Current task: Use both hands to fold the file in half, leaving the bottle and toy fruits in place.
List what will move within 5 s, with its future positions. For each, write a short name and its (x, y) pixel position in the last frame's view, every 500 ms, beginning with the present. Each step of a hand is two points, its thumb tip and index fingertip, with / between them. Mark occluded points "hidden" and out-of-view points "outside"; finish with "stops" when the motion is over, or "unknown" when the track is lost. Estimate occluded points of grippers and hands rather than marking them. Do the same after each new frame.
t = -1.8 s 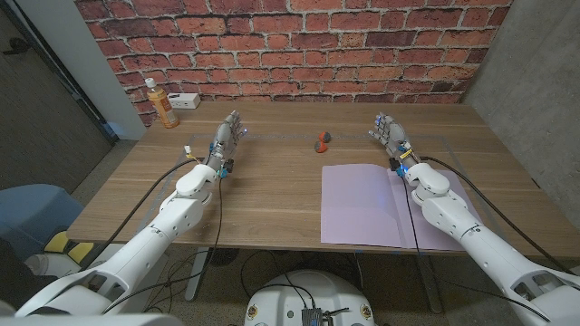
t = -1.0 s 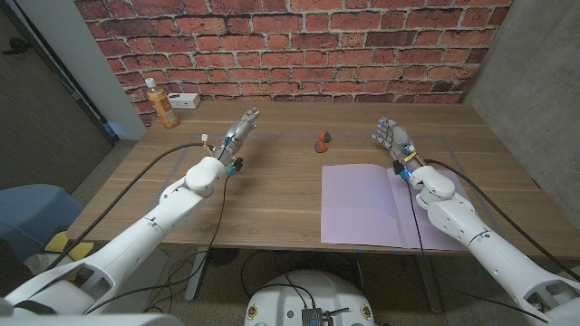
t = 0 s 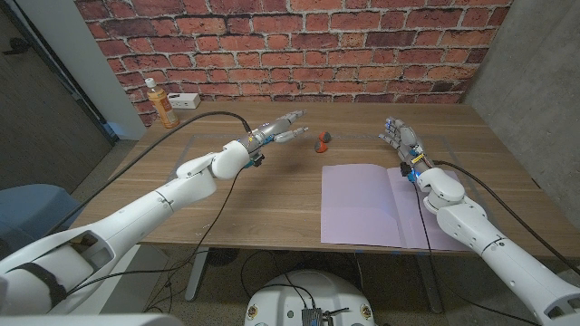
left robot hand: (307, 129)/(304, 112) (322, 142)/(323, 124) (336, 155)/(342, 136) (351, 168)/(362, 148) (355, 181)/(367, 163) (354, 189)/(368, 174) (353, 195)/(369, 183) (351, 201)/(367, 188) stops
right robot hand: (379, 136)/(387, 120) (387, 136)/(395, 121) (394, 136)/(402, 122) (402, 137)/(410, 122) (421, 139)/(426, 125) (438, 146)/(439, 133) (449, 156)/(446, 142) (451, 165)/(447, 153) (453, 172)/(449, 161) (455, 176)/(450, 167) (453, 166)/(448, 174)

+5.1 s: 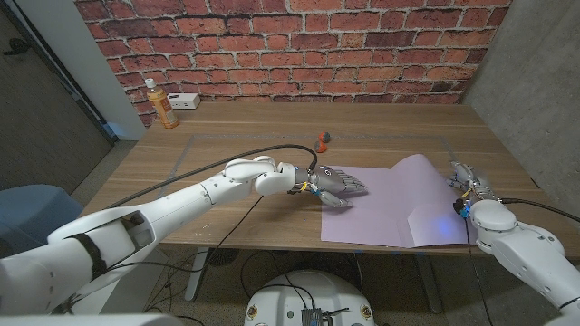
lavender paper folder: (398, 205) (391, 203) (390, 201) (377, 200) (387, 198) (359, 195) (354, 191) (354, 189) (353, 188) stops
left robot hand: (352, 205)/(368, 190) (352, 204)/(369, 190) (353, 203)/(369, 189) (353, 202)/(369, 189) (353, 201)/(369, 187) (355, 199)/(370, 187) (356, 197)/(371, 185) (357, 193)/(372, 181) (358, 187)/(372, 174) (356, 179)/(369, 163) (352, 170)/(362, 151)
right robot hand: (452, 163)/(448, 176) (445, 155)/(439, 158) (459, 145)/(447, 145) (459, 141)/(440, 139) (455, 134)/(436, 135) (432, 137)/(415, 140) (430, 139)/(417, 143) (411, 158)/(402, 153) (394, 166)/(388, 158) (382, 162)/(378, 160) (372, 165)/(371, 163)

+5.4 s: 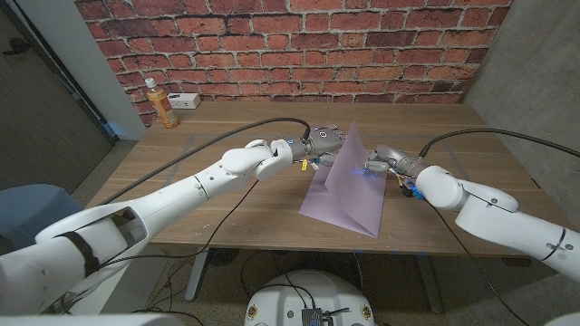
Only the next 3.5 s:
left robot hand: (348, 163)/(355, 141) (345, 136)/(344, 123) (341, 122)/(338, 114) (335, 123)/(335, 117) (322, 120)/(322, 115) (301, 112)/(302, 105) (274, 102)/(278, 91) (258, 95)/(263, 82)
right robot hand: (365, 168)/(366, 166) (361, 169)/(363, 168) (358, 171)/(361, 170) (356, 169)/(358, 167) (356, 152)/(356, 151) (366, 133)/(363, 132) (382, 114)/(376, 111) (391, 102)/(383, 99)

